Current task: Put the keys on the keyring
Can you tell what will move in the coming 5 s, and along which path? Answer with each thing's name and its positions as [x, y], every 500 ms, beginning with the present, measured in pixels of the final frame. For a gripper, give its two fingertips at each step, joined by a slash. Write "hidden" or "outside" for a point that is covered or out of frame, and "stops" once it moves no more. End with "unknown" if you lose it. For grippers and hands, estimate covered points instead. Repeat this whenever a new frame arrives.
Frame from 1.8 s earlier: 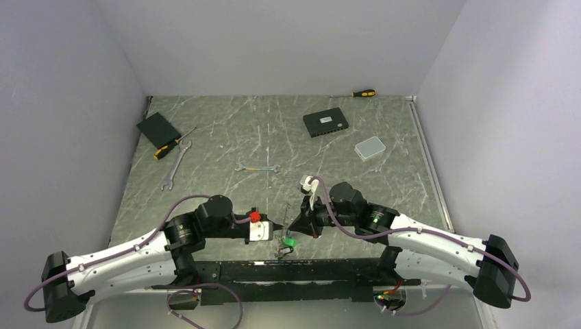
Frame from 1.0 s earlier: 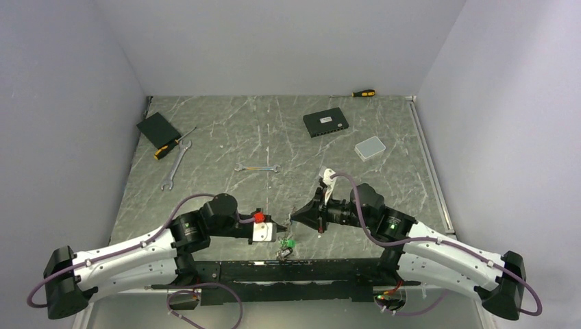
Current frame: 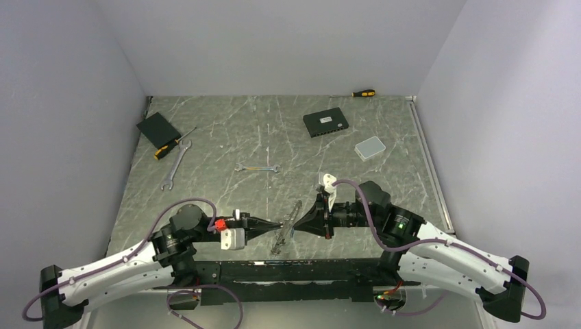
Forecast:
large metal keyring with small rings: [287, 228] [282, 216] [285, 214] [282, 215] [284, 212] [283, 216] [283, 216] [285, 215] [285, 214] [283, 215] [285, 222]
key with blue tag: [291, 232] [290, 227] [291, 219] [291, 215] [289, 214] [288, 215] [290, 215] [291, 215] [290, 216] [287, 216] [288, 221]
key with green tag: [277, 248] [280, 243] [287, 243] [274, 241] [276, 238] [276, 245] [278, 245] [279, 243] [278, 240] [275, 240] [287, 250]
robot's left gripper: [282, 226]/[282, 226] [280, 213]/[280, 213] [281, 207]/[281, 207] [280, 207]/[280, 207] [282, 208]/[282, 208] [283, 207]/[283, 207] [283, 207]/[283, 207] [282, 206]/[282, 206] [282, 206]/[282, 206] [280, 207]/[280, 207] [282, 216]/[282, 216]
robot's right gripper: [294, 226]/[294, 226] [293, 222]/[293, 222] [291, 212]/[291, 212] [293, 208]/[293, 208] [290, 209]/[290, 209] [289, 210]/[289, 210] [289, 210]/[289, 210] [293, 209]/[293, 208] [291, 209]/[291, 209] [289, 210]/[289, 210] [288, 214]/[288, 214]

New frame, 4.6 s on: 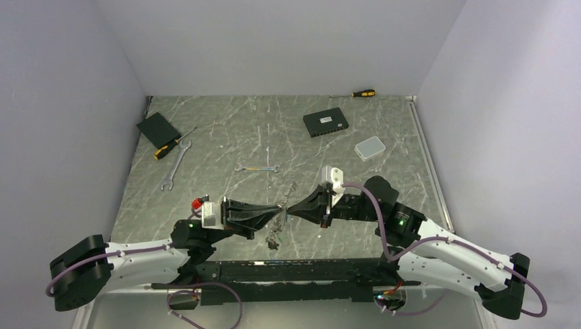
large metal keyring with small rings: [282, 216] [286, 224] [281, 228] [285, 229] [287, 229] [283, 235] stops
key with blue tag: [286, 216] [289, 223] [291, 231] [290, 232] [290, 230] [290, 232] [288, 233] [287, 233] stops
key with green tag: [273, 243] [290, 252] [266, 254] [270, 249] [286, 257] [282, 264] [270, 257] stops
robot's left gripper: [281, 209]/[281, 209] [282, 219]/[282, 219] [281, 223]/[281, 223] [283, 225]/[283, 225] [282, 227]/[282, 227] stops
robot's right gripper: [287, 210]/[287, 210] [290, 216]/[290, 216] [293, 225]/[293, 225] [292, 227]/[292, 226] [291, 224]/[291, 224] [292, 225]/[292, 225] [290, 226]/[290, 226] [288, 227]/[288, 227] stops

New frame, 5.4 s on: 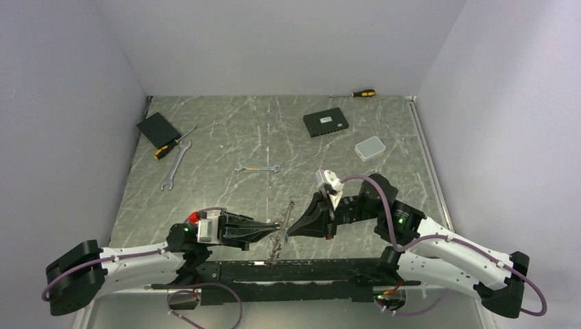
key with green tag: [272, 260] [271, 257] [263, 255] [270, 255] [274, 257] [274, 258] [273, 258] [277, 258] [278, 259] [280, 262] [286, 261]
robot's left gripper: [278, 227]/[278, 227] [278, 227]/[278, 227] [278, 227]/[278, 227] [277, 228]/[277, 228] [278, 228]/[278, 228] [278, 229]/[278, 229] [281, 234]/[281, 234] [283, 233]/[283, 233] [284, 233]/[284, 233] [291, 232]/[291, 232] [286, 226]/[285, 235]

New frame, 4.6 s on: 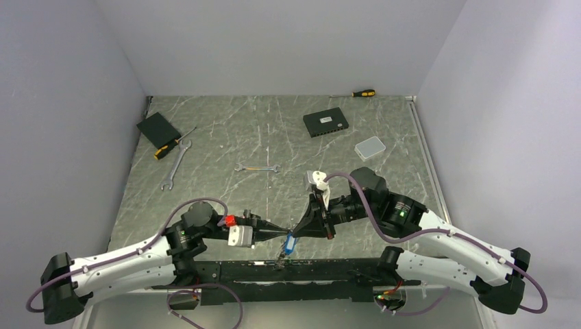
large metal keyring with small rings: [286, 243] [289, 235] [282, 240] [285, 243] [285, 246] [286, 242] [281, 245] [275, 249] [272, 247] stops
key with blue tag: [290, 244] [287, 243] [287, 242] [289, 242] [291, 241] [287, 240] [282, 245] [276, 249] stops
key with green tag: [281, 263] [288, 260] [289, 264] [296, 260] [297, 261] [297, 253] [291, 262] [282, 272] [272, 272] [275, 270] [279, 267]
robot's left gripper: [291, 232]/[291, 232] [283, 227]/[283, 236] [274, 224]/[274, 231] [285, 227]/[284, 233] [286, 230]/[286, 230] [283, 232]/[283, 232] [279, 238]/[279, 238] [274, 242]/[274, 242] stops
robot's right gripper: [292, 234]/[292, 234] [292, 233]/[292, 233] [287, 231]/[287, 231] [286, 230]/[286, 230] [287, 231]/[287, 231] [286, 231]/[286, 228] [287, 231]/[286, 219] [286, 230]/[285, 221] [284, 244]/[282, 235] [274, 246]/[273, 236] [275, 239]/[275, 225]

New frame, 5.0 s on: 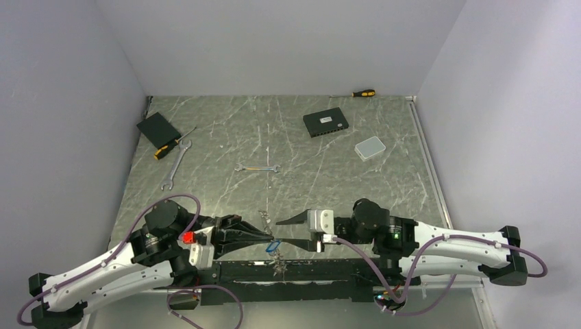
large metal keyring with small rings: [271, 243] [272, 243] [274, 244] [271, 245] [274, 244] [278, 240] [279, 238] [280, 233] [279, 230] stops
key with blue tag: [272, 247] [274, 248] [275, 247] [273, 248] [273, 247] [280, 248] [279, 244] [273, 234] [275, 231] hidden hidden
key with green tag: [279, 267] [279, 269] [283, 268] [280, 269] [278, 271] [280, 267] [280, 264] [277, 259] [275, 256] stops
robot's left gripper: [273, 240]/[273, 240] [273, 240]/[273, 240] [273, 240]/[273, 240] [272, 240]/[272, 240] [273, 240]/[273, 240] [272, 240]/[272, 240] [270, 237]/[269, 245] [266, 229]/[265, 244] [277, 225]/[276, 234] [275, 222]/[275, 230] [278, 223]/[278, 226]
robot's right gripper: [276, 238]/[276, 224] [277, 242]/[276, 229] [276, 243]/[275, 230] [275, 244]/[274, 230] [273, 239]/[273, 239] [279, 237]/[279, 236] [280, 234]/[280, 233] [280, 227]/[280, 227] stops

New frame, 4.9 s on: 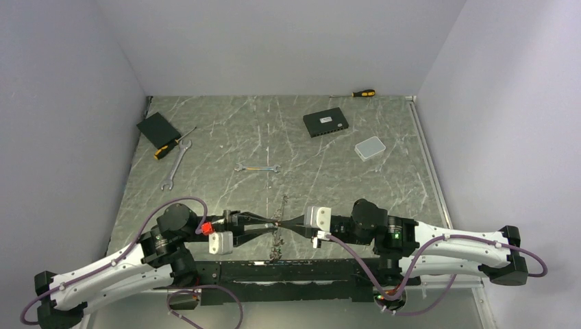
large metal keyring with small rings: [280, 228] [281, 227] [282, 228] [280, 230] [282, 226] [283, 216] [281, 223] stops
key with green tag: [275, 254] [274, 253] [274, 253] [271, 256] [275, 253] [277, 241] [277, 250] [288, 251] [274, 245] [273, 249] [280, 252]
robot's left gripper: [277, 222]/[278, 228] [279, 224]/[279, 224] [281, 224]/[281, 224] [280, 223]/[280, 223] [274, 215]/[275, 227] [269, 217]/[269, 223] [274, 214]/[275, 219] [277, 211]/[278, 221] [270, 212]/[272, 224] [268, 210]/[270, 222] [276, 210]/[278, 223]
robot's right gripper: [278, 223]/[278, 223] [279, 223]/[279, 223] [280, 231]/[280, 223] [279, 227]/[280, 223] [281, 218]/[281, 218] [285, 209]/[285, 209] [281, 216]/[281, 216] stops

